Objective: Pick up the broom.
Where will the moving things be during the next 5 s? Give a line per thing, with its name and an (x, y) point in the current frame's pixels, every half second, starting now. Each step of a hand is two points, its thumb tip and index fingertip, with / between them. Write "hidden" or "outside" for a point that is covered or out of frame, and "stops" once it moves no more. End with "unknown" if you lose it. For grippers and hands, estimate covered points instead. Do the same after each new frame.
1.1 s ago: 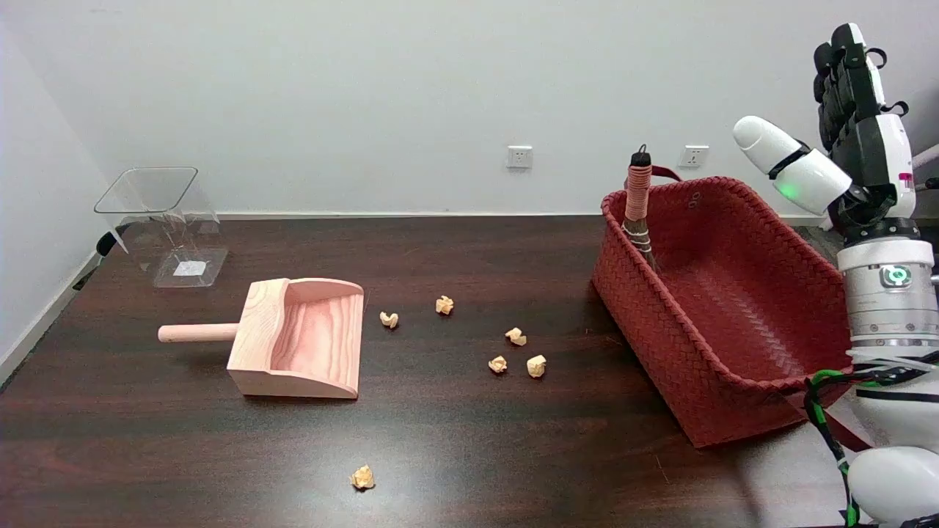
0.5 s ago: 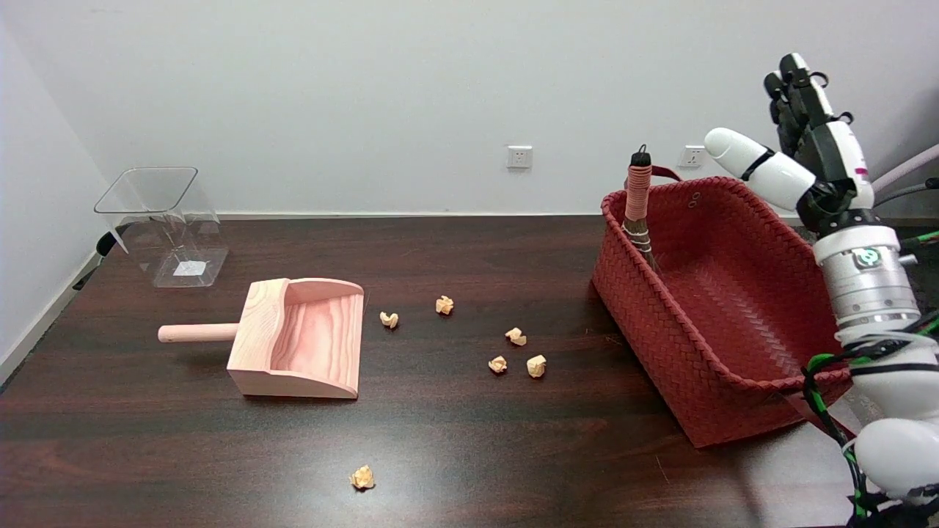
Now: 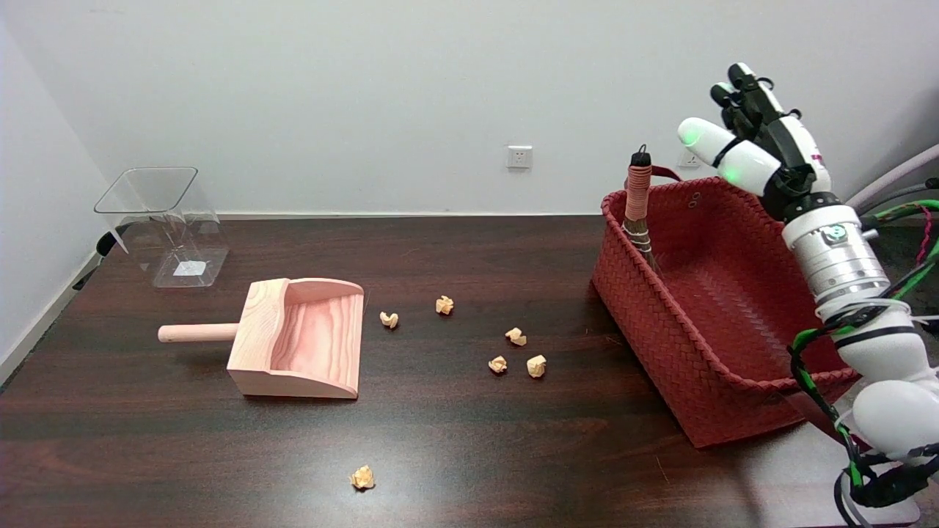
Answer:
small straw broom: (644, 243) (644, 243) (644, 243) (644, 243) (644, 243) (645, 245) (652, 255) (665, 265) (688, 273) (709, 276) (724, 259)
five-fingered robot hand: (684, 128)/(738, 67) (648, 138)/(688, 85) (627, 153)/(659, 104) (612, 166)/(641, 123) (607, 173)/(631, 136) (603, 180)/(619, 150) (602, 182)/(603, 172) (605, 186)/(606, 206) (624, 193)/(645, 224) (646, 195)/(682, 236) (675, 171)/(703, 216)

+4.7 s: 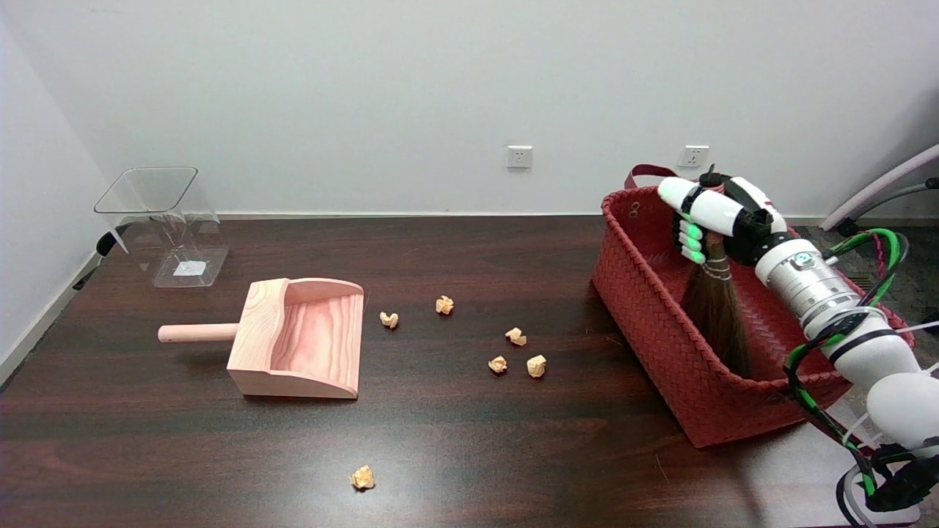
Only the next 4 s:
small straw broom: (714, 270) (730, 252) (744, 226) (746, 195) (739, 162) (721, 136) (692, 124) (662, 142) (646, 160)
five-fingered robot hand: (662, 188)/(693, 229) (684, 160)/(711, 207) (708, 127)/(729, 179) (726, 86)/(740, 148) (735, 43)/(745, 105) (734, 11)/(739, 67) (716, 2)/(723, 55) (682, 18)/(693, 74) (659, 32)/(672, 94)

